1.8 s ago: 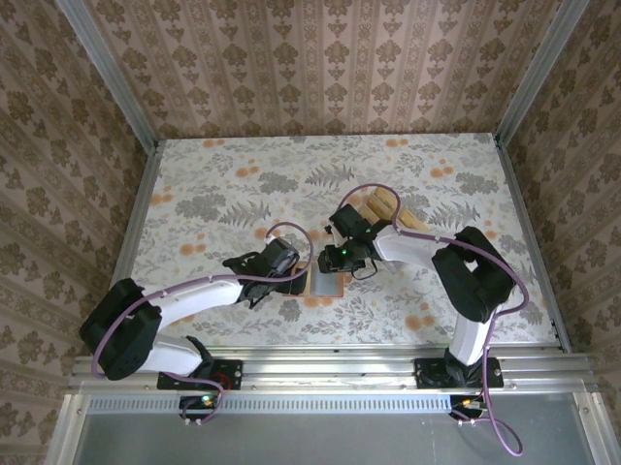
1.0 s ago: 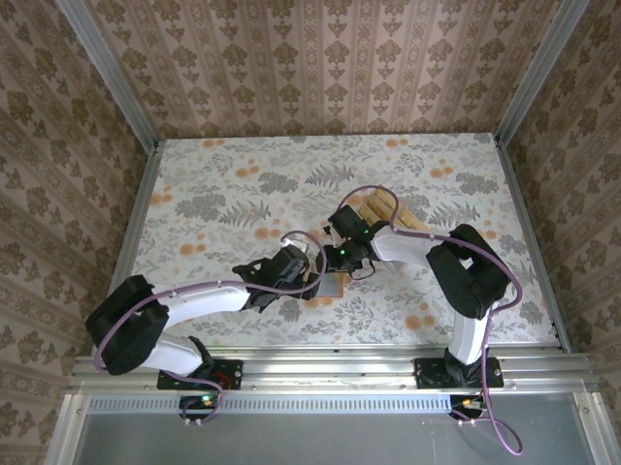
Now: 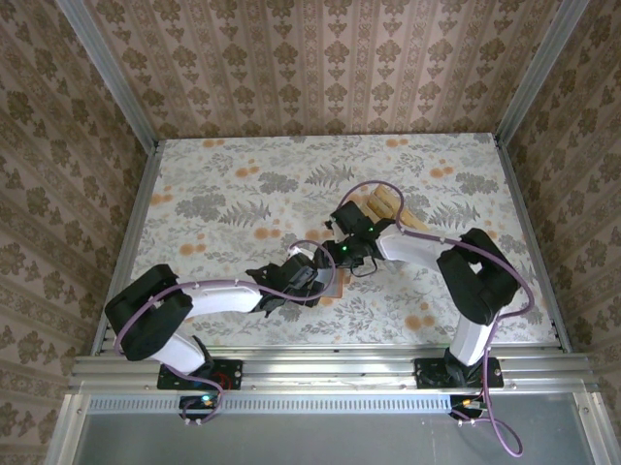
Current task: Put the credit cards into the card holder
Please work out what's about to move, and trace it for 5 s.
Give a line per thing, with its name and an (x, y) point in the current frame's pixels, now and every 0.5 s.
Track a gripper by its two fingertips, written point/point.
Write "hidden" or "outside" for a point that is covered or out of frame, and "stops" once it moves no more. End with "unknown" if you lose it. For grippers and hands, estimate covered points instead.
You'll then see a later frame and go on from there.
robot's left gripper: (283, 274)/(314, 286) (283, 274)/(314, 286) (283, 274)/(314, 286) (278, 264)/(311, 274) (253, 263)/(287, 268) (245, 261)/(278, 264) (237, 259)/(271, 260) (237, 262)/(271, 262) (238, 265)/(272, 266) (242, 266)/(275, 267) (246, 267)/(279, 268)
robot's right gripper: (319, 263)/(333, 263) (322, 267)/(336, 268) (319, 267)/(333, 268) (318, 268)/(331, 269) (314, 270)/(328, 271) (299, 266)/(313, 266) (284, 273)/(297, 272) (282, 270)/(296, 270) (295, 274)/(308, 273) (312, 281)/(326, 278) (338, 281)/(354, 277)

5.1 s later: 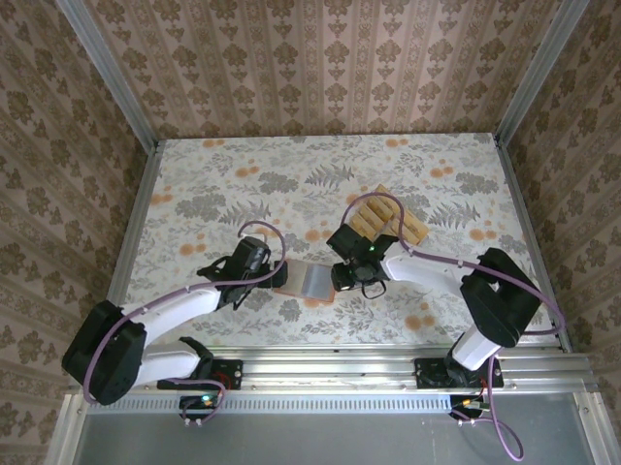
gold credit card: hidden hidden hidden hidden (395, 248) (395, 248) (395, 248) (395, 248) (378, 249) (362, 249) (341, 260)
robot's left gripper: (247, 266)/(280, 268) (254, 264)/(287, 266) (258, 264)/(291, 267) (259, 262)/(291, 265) (261, 261)/(293, 264) (261, 261)/(293, 264) (261, 261)/(293, 264) (261, 261)/(293, 264) (261, 261)/(294, 265) (260, 262)/(293, 267) (260, 266)/(293, 272)
robot's right gripper: (340, 281)/(354, 278) (349, 274)/(350, 274) (347, 269)/(360, 267) (374, 230)/(390, 228) (389, 237)/(401, 235) (390, 238)/(402, 235) (391, 239)/(396, 237) (391, 239)/(394, 238) (388, 236)/(389, 236) (379, 217)/(379, 217) (342, 254)/(343, 254)

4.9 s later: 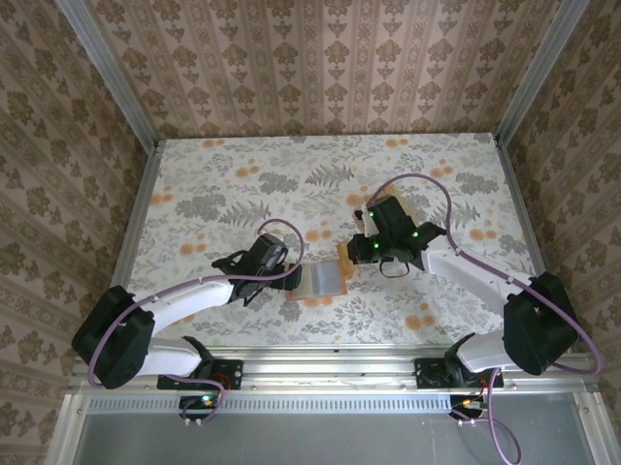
gold credit card: (345, 259) (322, 266) (324, 271) (327, 273) (327, 273) (326, 270) (324, 269) (322, 269) (320, 269) stops
robot's right gripper: (349, 252)/(350, 252) (325, 261)/(326, 261) (327, 266)/(327, 266) (329, 268)/(330, 268) (330, 268)/(331, 268) (331, 263)/(331, 263) (324, 264)/(325, 264) (327, 261)/(328, 262) (323, 264)/(324, 265) stops

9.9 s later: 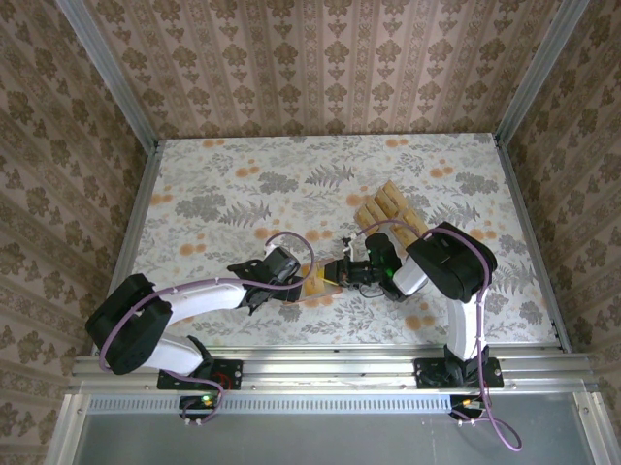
robot's left gripper: (260, 276)/(292, 284) (259, 276)/(292, 284) (259, 276)/(292, 284) (259, 277)/(292, 284) (259, 277)/(292, 284) (259, 277)/(292, 284) (259, 277)/(292, 284) (259, 277)/(292, 284) (259, 277)/(292, 284) (259, 277)/(292, 284) (248, 266)/(283, 267)

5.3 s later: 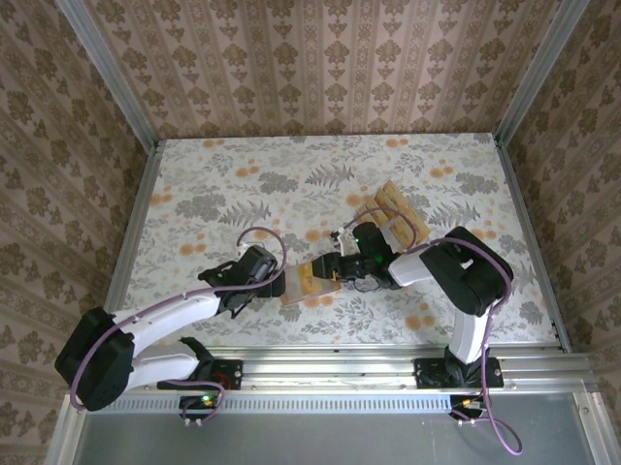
robot's left gripper: (242, 278)/(276, 278) (237, 288)/(271, 287) (238, 290)/(272, 290) (239, 288)/(273, 288) (240, 288)/(274, 288) stops

